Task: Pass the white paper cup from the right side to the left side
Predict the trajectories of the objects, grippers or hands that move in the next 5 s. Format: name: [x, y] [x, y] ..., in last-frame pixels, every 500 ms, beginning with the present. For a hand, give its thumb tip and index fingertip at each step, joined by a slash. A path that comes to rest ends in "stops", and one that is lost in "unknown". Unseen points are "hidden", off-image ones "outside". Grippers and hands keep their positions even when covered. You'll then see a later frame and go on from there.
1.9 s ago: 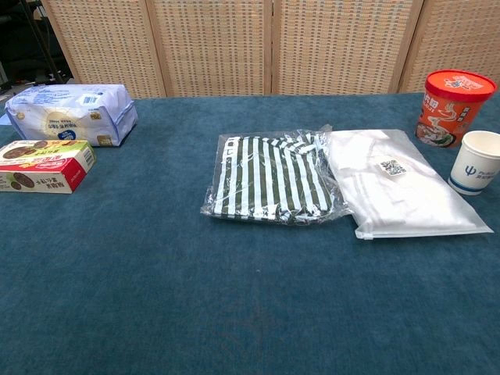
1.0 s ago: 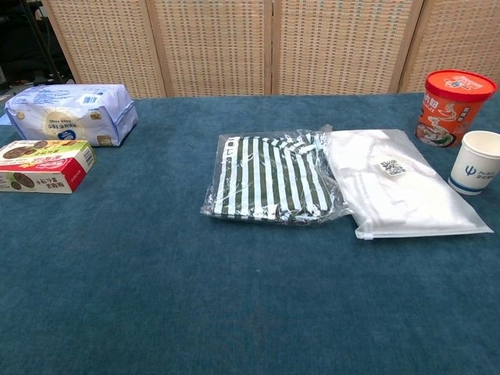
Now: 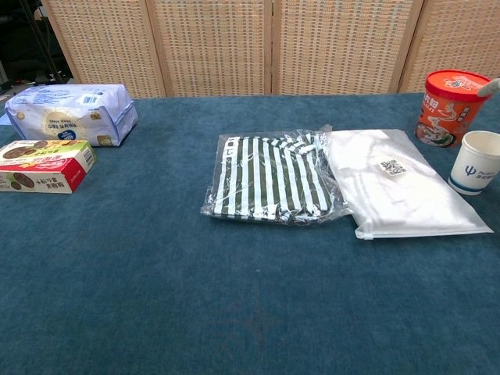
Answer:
white paper cup: [477, 162] [477, 162] [477, 162] [477, 162] [477, 162] [481, 164] [471, 148] [440, 128] [373, 124] [280, 150] [231, 180]
right robot hand: [498, 166]/[479, 94] [498, 177]/[488, 109] [498, 177]/[480, 117] [498, 173]/[471, 130] [498, 169]/[478, 137] [498, 169]/[485, 138] [487, 151]/[474, 121] [455, 131]/[438, 98] [387, 127]/[368, 92] [296, 154]/[274, 117] [247, 185]/[224, 144]

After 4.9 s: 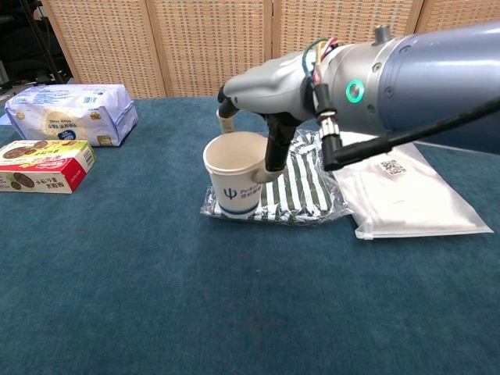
white paper cup: [237, 173] [209, 207] [206, 220] [206, 232] [215, 233] stops
right robot hand: [253, 178]/[229, 138] [224, 212]/[203, 171] [222, 228]/[199, 186] [221, 243]/[197, 199] [236, 252]/[192, 182] [319, 159]/[273, 80] [489, 129]/[459, 30] outside outside outside outside
left robot hand: outside outside outside outside outside outside outside [0, 199]/[27, 111] [73, 209]/[130, 120] [129, 224]/[190, 143] [174, 243]/[240, 168]

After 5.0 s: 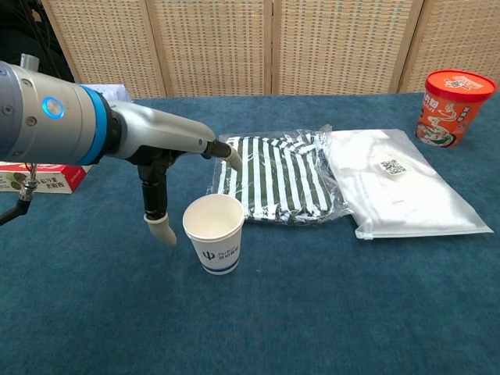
white paper cup: [216, 233] [216, 233] [216, 233] [216, 233] [214, 234] [210, 225] [169, 183] [80, 126] [0, 121] hidden hidden
left robot hand: [174, 243]/[240, 168] [189, 260]/[250, 189] [187, 255]/[242, 195] [191, 249]/[239, 198] [195, 246]/[235, 201] [192, 233]/[225, 193] [152, 190]/[183, 151] [64, 131]/[90, 93] outside outside outside

